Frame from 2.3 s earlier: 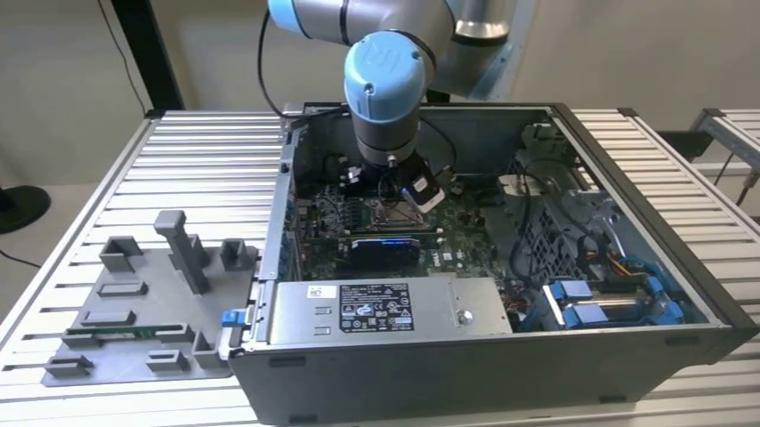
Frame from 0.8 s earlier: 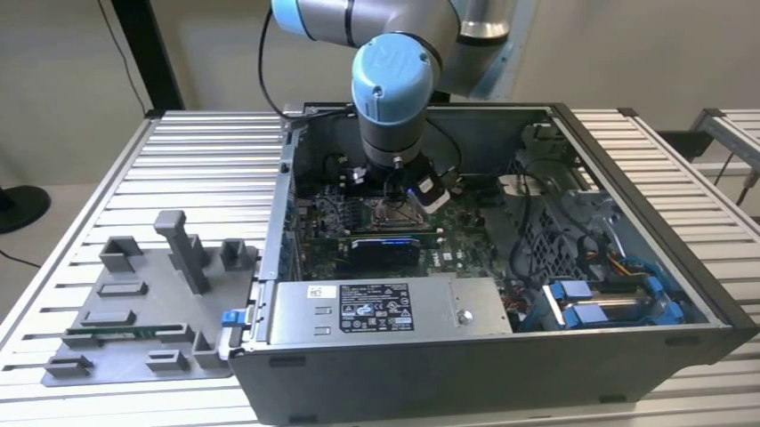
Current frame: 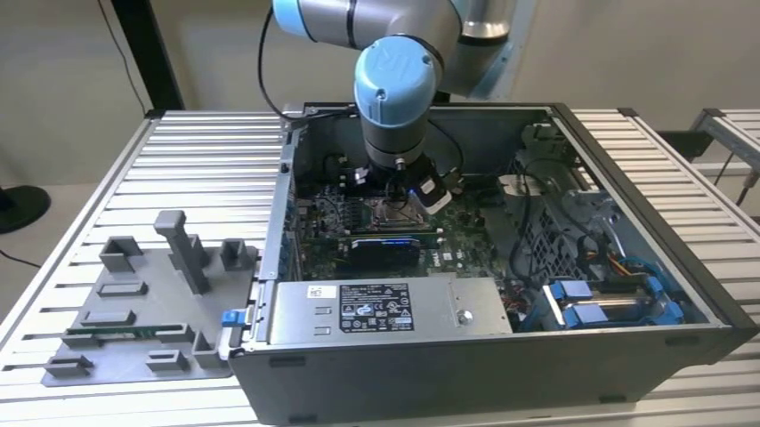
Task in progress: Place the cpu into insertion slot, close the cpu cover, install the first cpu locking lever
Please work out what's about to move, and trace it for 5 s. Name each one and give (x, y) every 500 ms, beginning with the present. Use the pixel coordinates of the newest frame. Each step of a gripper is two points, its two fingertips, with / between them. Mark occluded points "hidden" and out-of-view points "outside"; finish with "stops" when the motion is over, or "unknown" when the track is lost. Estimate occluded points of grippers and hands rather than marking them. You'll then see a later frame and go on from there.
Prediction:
gripper: (395, 194)/(395, 194) (396, 194)/(396, 194) (397, 194)/(397, 194) (398, 189)/(398, 189) (396, 185)/(396, 185) (392, 183)/(392, 183) (386, 184)/(386, 184) (381, 185)/(381, 185) (377, 186)/(377, 186) (372, 188)/(372, 188) (373, 192)/(373, 192)

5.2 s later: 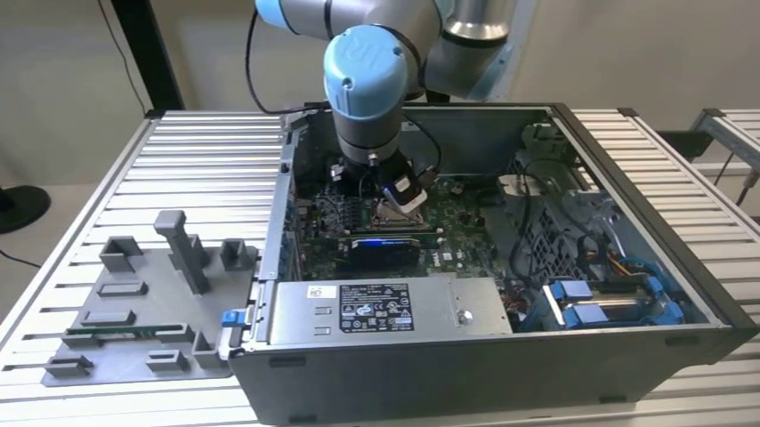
gripper: (373, 193)/(373, 193) (373, 194)/(373, 194) (372, 193)/(372, 193) (372, 194)/(372, 194) (374, 195)/(374, 195) (377, 195)/(377, 195) (379, 195)/(379, 195) (380, 196)/(380, 196) (383, 196)/(383, 196) (386, 195)/(386, 195) (389, 195)/(389, 195)

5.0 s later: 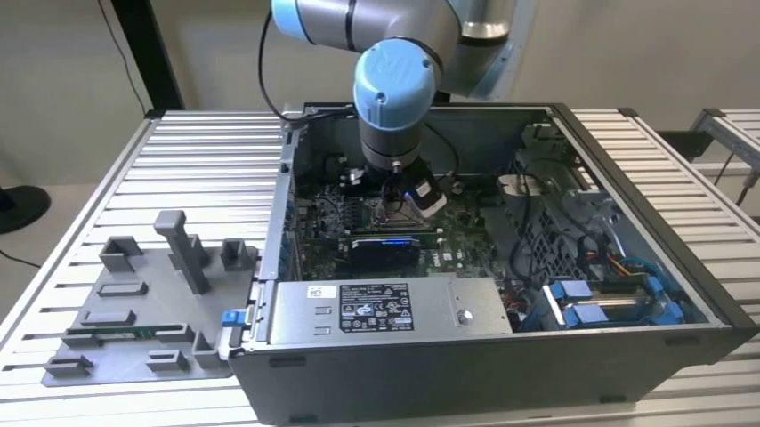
gripper: (389, 195)/(389, 195) (392, 195)/(392, 195) (394, 191)/(394, 191) (394, 189)/(394, 189) (388, 188)/(388, 188) (378, 188)/(378, 188) (372, 188)/(372, 188) stops

